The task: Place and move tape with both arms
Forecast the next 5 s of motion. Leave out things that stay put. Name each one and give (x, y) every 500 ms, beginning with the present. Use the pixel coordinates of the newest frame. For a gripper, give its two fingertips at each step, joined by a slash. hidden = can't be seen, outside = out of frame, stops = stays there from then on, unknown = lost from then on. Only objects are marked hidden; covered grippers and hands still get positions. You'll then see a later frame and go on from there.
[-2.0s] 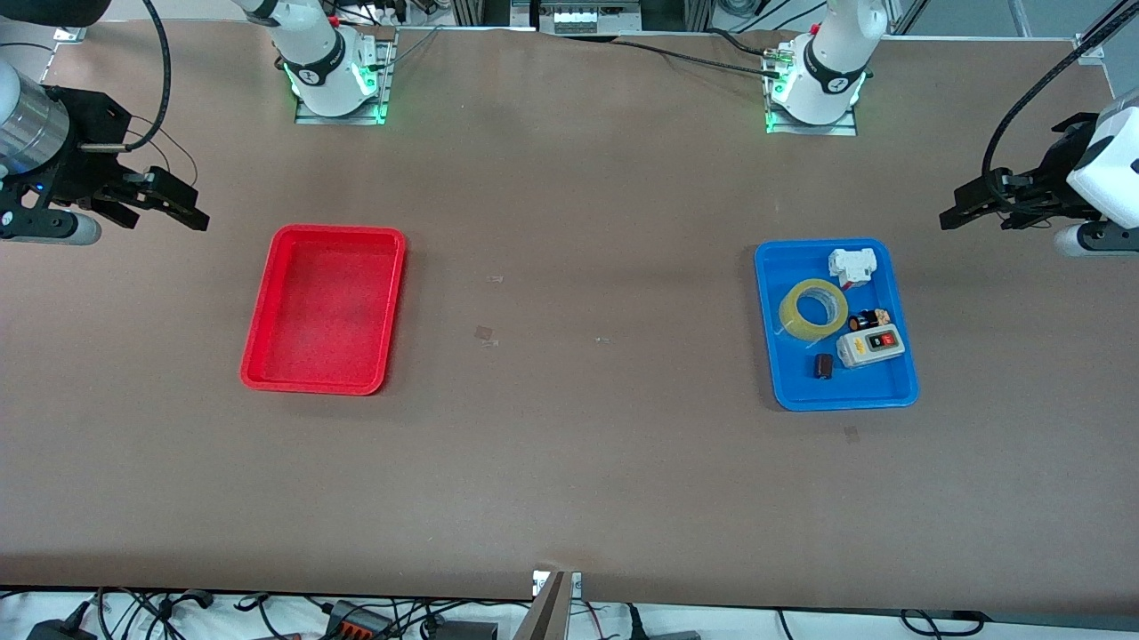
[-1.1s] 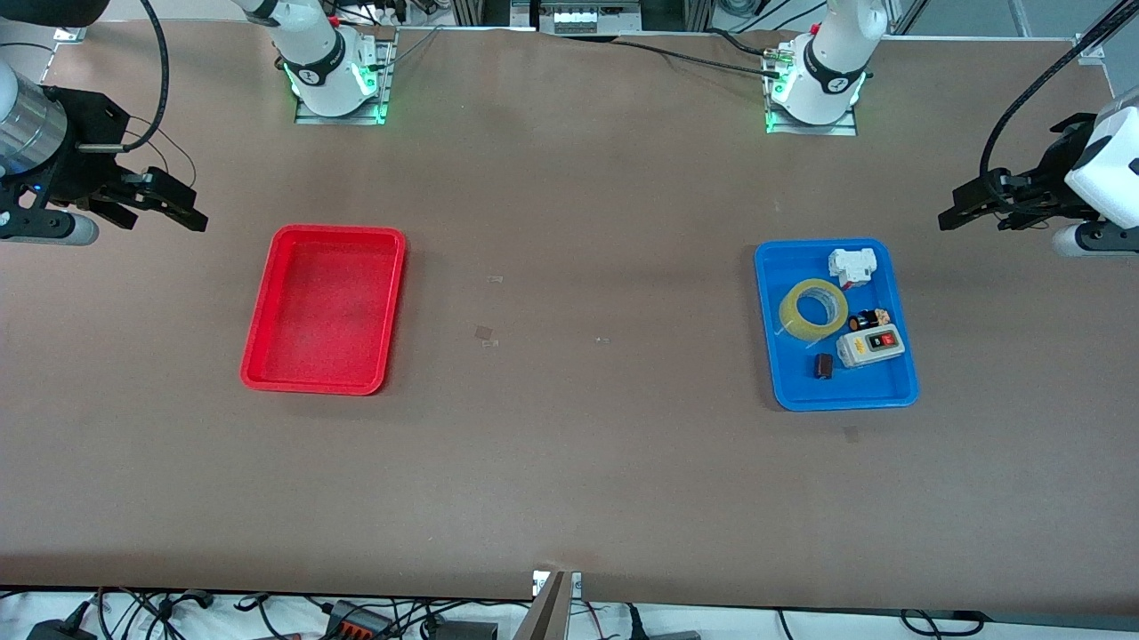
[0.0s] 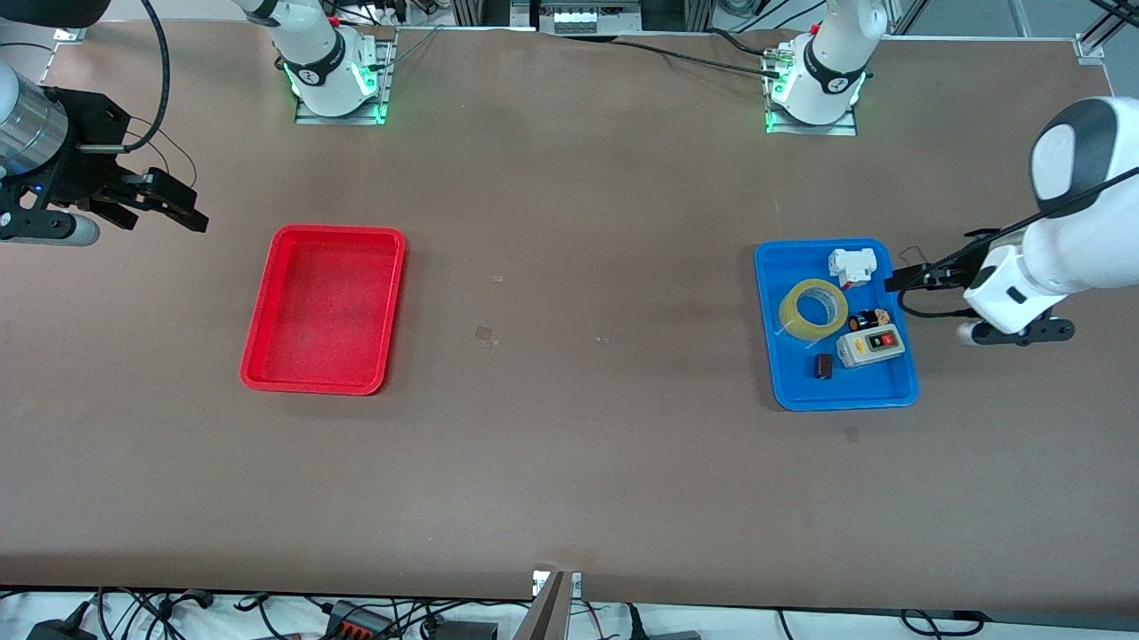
yellow tape roll: (813, 309) (813, 309) (813, 309) (813, 309) (813, 309) (812, 308) (814, 308) (797, 297) (727, 271) (635, 254) (600, 275)
robot's left gripper: (893, 285)/(949, 282) (848, 299)/(899, 298) (830, 295)/(877, 293) (811, 295)/(856, 294) (807, 296)/(850, 295) (816, 297)/(834, 296) (822, 301)/(833, 300) (828, 294)/(841, 295) (750, 266)/(764, 268) (636, 247)/(649, 248) (593, 277)/(605, 276)

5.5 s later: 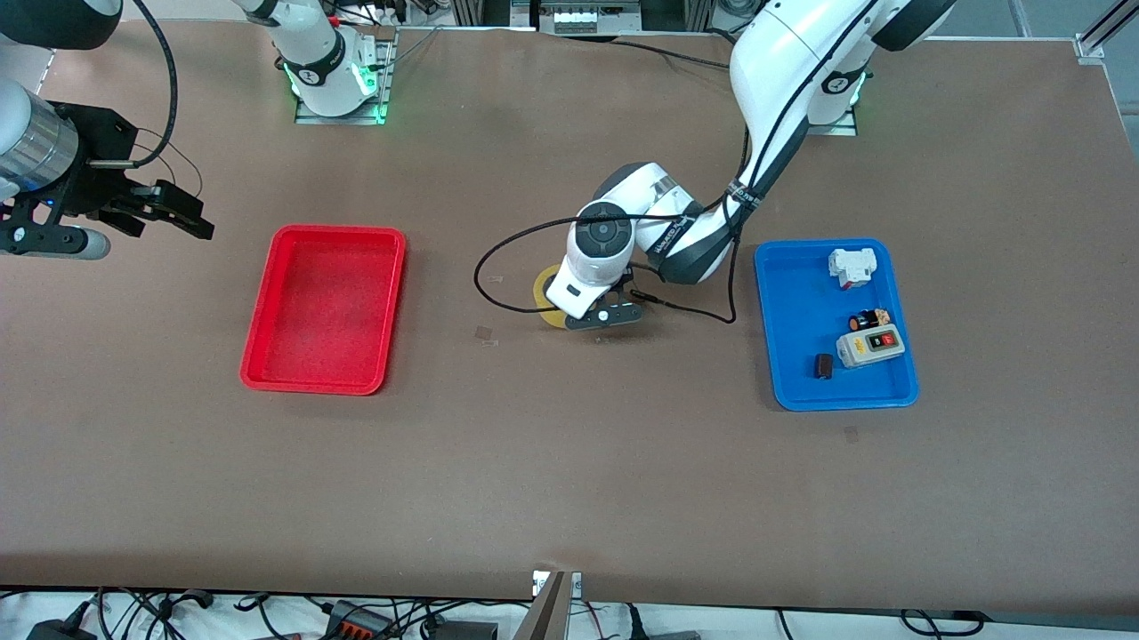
robot's left gripper: (582, 288)/(594, 286) (573, 293)/(584, 291) (570, 296)/(588, 293) (561, 303)/(601, 294) (597, 318)/(645, 302) (687, 313)/(741, 294) (798, 298)/(859, 282) (861, 299)/(923, 279) (926, 275)/(992, 263) (935, 245)/(1004, 240) (923, 230)/(993, 226)
robot's right gripper: (132, 225)/(199, 230) (132, 225)/(199, 230) (132, 225)/(200, 230) (145, 233)/(212, 236) (237, 259)/(303, 257) (346, 287)/(406, 280) (452, 288)/(506, 283) (499, 293)/(548, 288) (510, 302)/(556, 297) (511, 305)/(556, 301) (520, 307)/(546, 305)

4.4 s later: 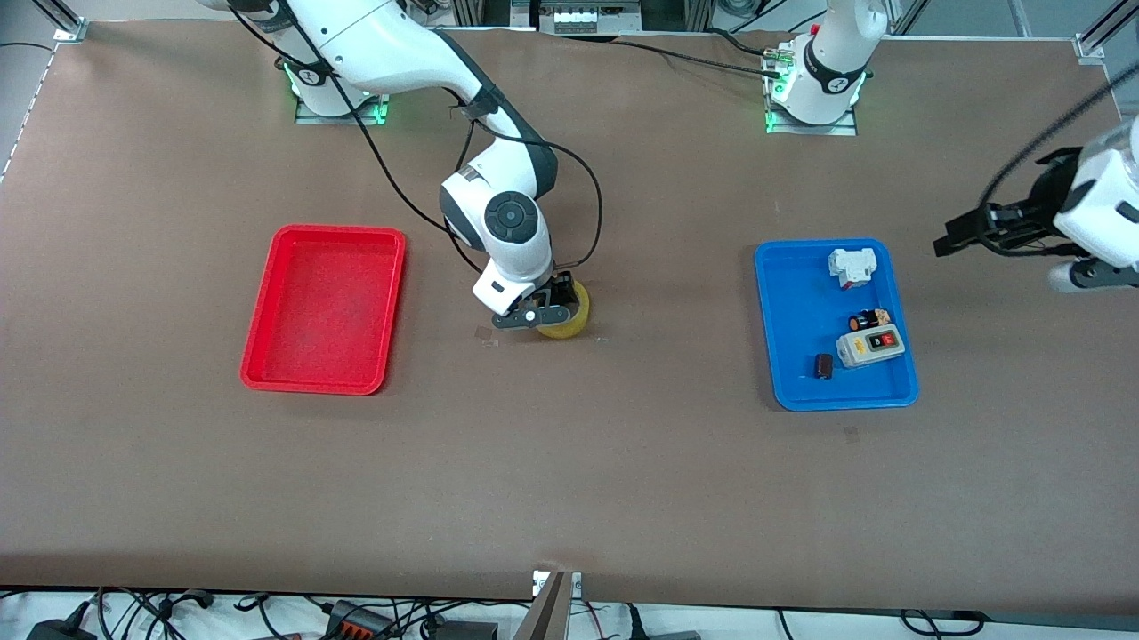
yellow tape roll: (559, 308) (559, 308) (557, 308) (491, 315) (399, 300) (344, 287) (332, 296) stops
robot's left gripper: (945, 247)/(1014, 240) (924, 233)/(993, 229) (926, 227)/(995, 223) (925, 227)/(995, 223) (930, 233)/(1000, 229) (933, 231)/(1005, 228) (952, 219)/(1025, 216) (955, 203)/(1028, 199) (952, 213)/(1025, 209) (950, 209)/(1022, 205) (949, 203)/(1020, 200)
robot's right gripper: (512, 304)/(557, 299) (515, 307)/(550, 303) (527, 311)/(537, 310) (460, 317)/(471, 317) (361, 297)/(371, 298) (314, 285)/(325, 286) (300, 295)/(310, 295) (293, 298)/(318, 299) (240, 304)/(289, 307) (168, 271)/(226, 276) (94, 224)/(165, 230)

